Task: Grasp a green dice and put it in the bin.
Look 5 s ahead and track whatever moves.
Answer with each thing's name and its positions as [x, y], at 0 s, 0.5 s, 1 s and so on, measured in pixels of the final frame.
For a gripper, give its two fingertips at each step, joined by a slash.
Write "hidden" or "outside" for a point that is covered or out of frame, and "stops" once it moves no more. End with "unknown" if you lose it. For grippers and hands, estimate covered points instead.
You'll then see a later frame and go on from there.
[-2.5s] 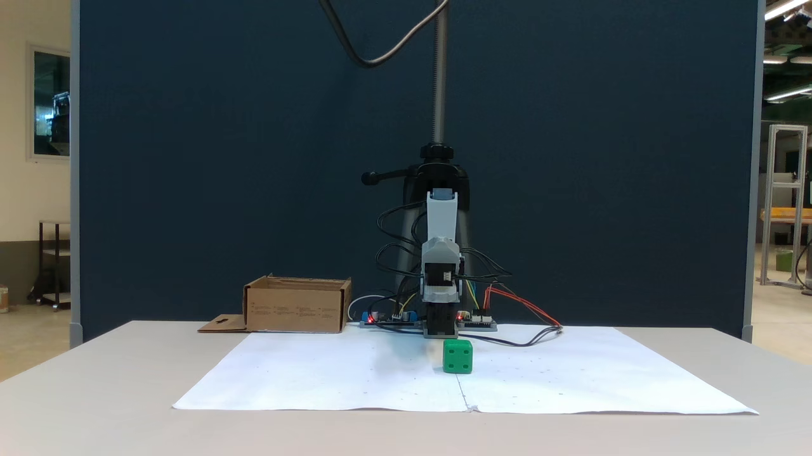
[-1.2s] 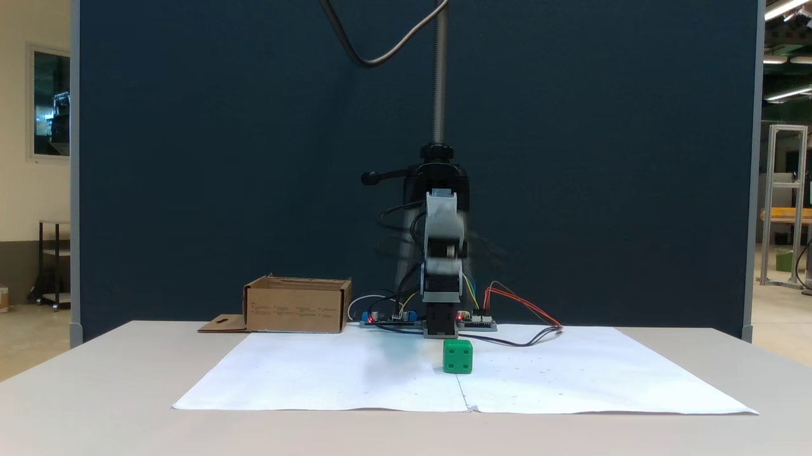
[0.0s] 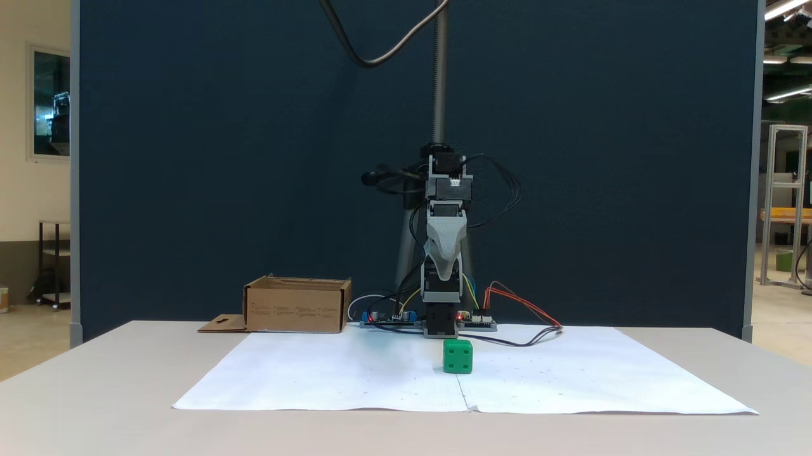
green dice: [458, 356] [458, 356] [458, 356] [458, 356] [458, 356] [458, 356] [458, 356] [458, 356] [458, 356] [455, 355] [453, 263]
grey robot gripper: [445, 261]/[445, 280] [449, 279]/[449, 285] [453, 294]/[451, 293] [454, 312]/[453, 309] [456, 331]/[455, 327] [457, 352]/[455, 346] [457, 364]/[455, 356] [455, 369]/[454, 360] [455, 374]/[454, 364] [452, 374]/[452, 365] [448, 277]/[449, 275]

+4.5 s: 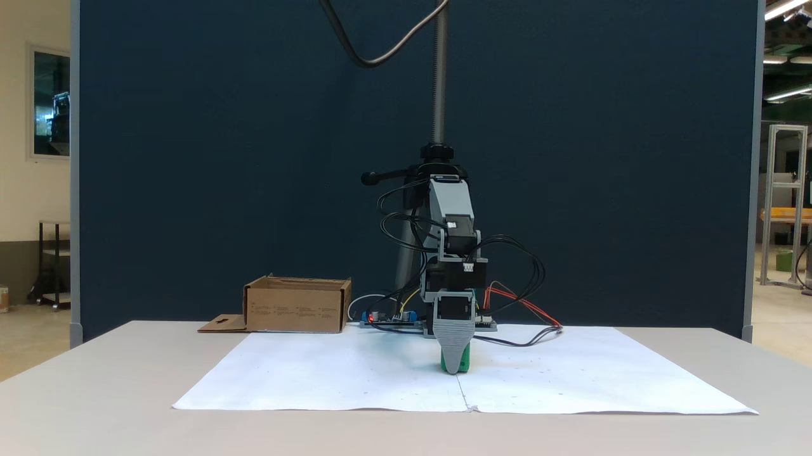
green dice: [455, 355] [453, 263] [352, 254] [303, 252] [298, 262] hidden hidden hidden hidden hidden hidden
grey robot gripper: [452, 374]/[452, 365] [448, 277]/[449, 275] [334, 263]/[358, 267] [281, 259]/[314, 265] [279, 268]/[312, 273] [274, 269]/[312, 277] [279, 235]/[318, 256] [321, 221]/[354, 253] [391, 248]/[406, 281] [446, 265]/[447, 300] [444, 251]/[445, 297]

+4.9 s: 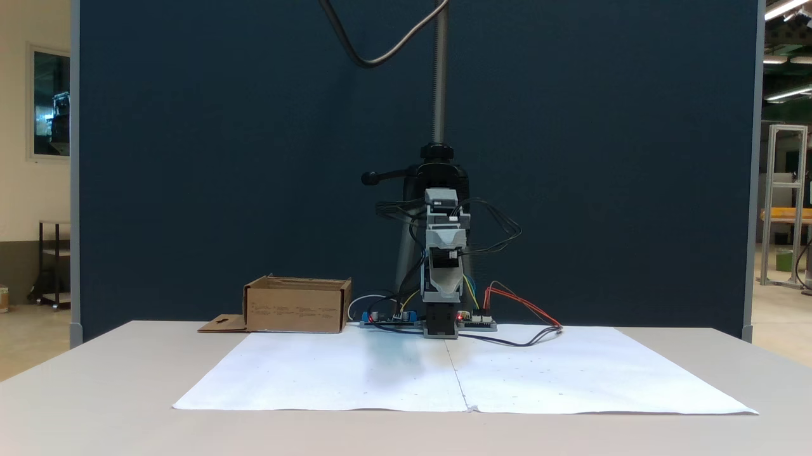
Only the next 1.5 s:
grey robot gripper: [444, 246]/[445, 290] [444, 270]/[443, 323] [445, 277]/[444, 329] [446, 243]/[444, 297]

